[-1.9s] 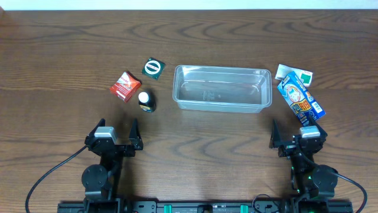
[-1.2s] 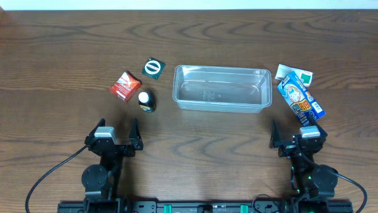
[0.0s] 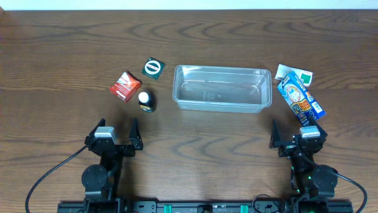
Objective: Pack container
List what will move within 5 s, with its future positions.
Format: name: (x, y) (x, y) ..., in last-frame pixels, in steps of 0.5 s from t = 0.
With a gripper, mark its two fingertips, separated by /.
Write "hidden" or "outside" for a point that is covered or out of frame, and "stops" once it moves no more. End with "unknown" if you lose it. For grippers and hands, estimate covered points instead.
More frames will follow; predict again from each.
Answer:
robot's right gripper: (274, 121)/(307, 117) (274, 121)/(307, 117) (274, 121)/(307, 117) (274, 121)/(307, 117) (274, 121)/(307, 117) (274, 121)/(307, 117) (273, 121)/(306, 117) (267, 123)/(298, 115) (271, 82)/(301, 75) (290, 72)/(317, 73) (291, 86)/(310, 90)

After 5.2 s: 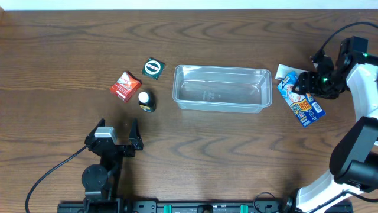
blue box: (301, 99) (301, 98) (300, 94) (260, 67) (238, 86) (240, 88) (241, 83) (238, 86) (238, 87) (238, 89) (238, 95)
robot's right gripper: (294, 89)/(311, 92) (305, 94)/(307, 94) (306, 93)/(306, 93) (270, 71)/(270, 71) (239, 83)/(239, 83) (241, 84)/(241, 84) (242, 76)/(242, 76) (238, 82)/(238, 82) (239, 79)/(239, 79) (241, 93)/(241, 76) (233, 113)/(231, 87)

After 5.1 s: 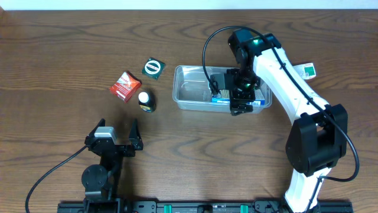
robot's right gripper: (232, 114)/(231, 88) (228, 100)/(237, 77) (230, 93)/(234, 90) (236, 94)/(239, 93) (236, 100)/(238, 100) (234, 82)/(248, 78) (288, 45)/(311, 54) (292, 56)/(307, 68) (287, 65)/(303, 78) (291, 63)/(307, 77) (290, 67)/(305, 81)

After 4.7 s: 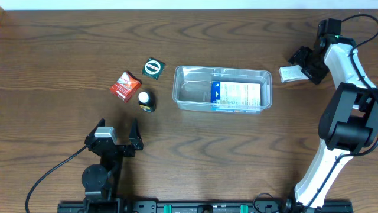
white and green box: (297, 73) (298, 74) (299, 75) (305, 62) (292, 54) (255, 63) (248, 74) (244, 86) (242, 91) stops
robot's right gripper: (293, 62)/(308, 76) (289, 67)/(304, 81) (290, 73)/(301, 81) (293, 71)/(305, 78) (285, 52)/(300, 55) (244, 73)/(257, 66) (240, 84)/(249, 78) (239, 90)/(250, 80) (238, 92)/(247, 80) (233, 85)/(238, 82) (237, 90)/(242, 88)

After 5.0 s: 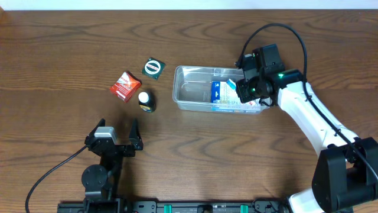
robot's left gripper: (105, 120)/(135, 120) (105, 120)/(135, 120) (105, 120)/(135, 120) (105, 120)/(135, 120) (105, 120)/(135, 120) (105, 120)/(135, 120) (105, 120)/(135, 120) (105, 120)/(135, 120) (104, 120)/(135, 120) (117, 120)/(146, 124) (108, 85)/(140, 90)
robot's right gripper: (237, 90)/(242, 88) (237, 91)/(242, 90) (231, 93)/(234, 92) (234, 86)/(237, 85) (282, 62)/(310, 65) (297, 63)/(324, 69) stops

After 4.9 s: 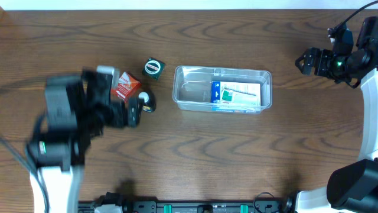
robot's left gripper: (110, 95)/(142, 100) (107, 71)/(138, 78) (102, 58)/(131, 68) (105, 72)/(131, 81) (113, 85)/(136, 92) (116, 90)/(138, 94) (117, 96)/(138, 95) (115, 95)/(140, 92) (120, 90)/(134, 89) stops

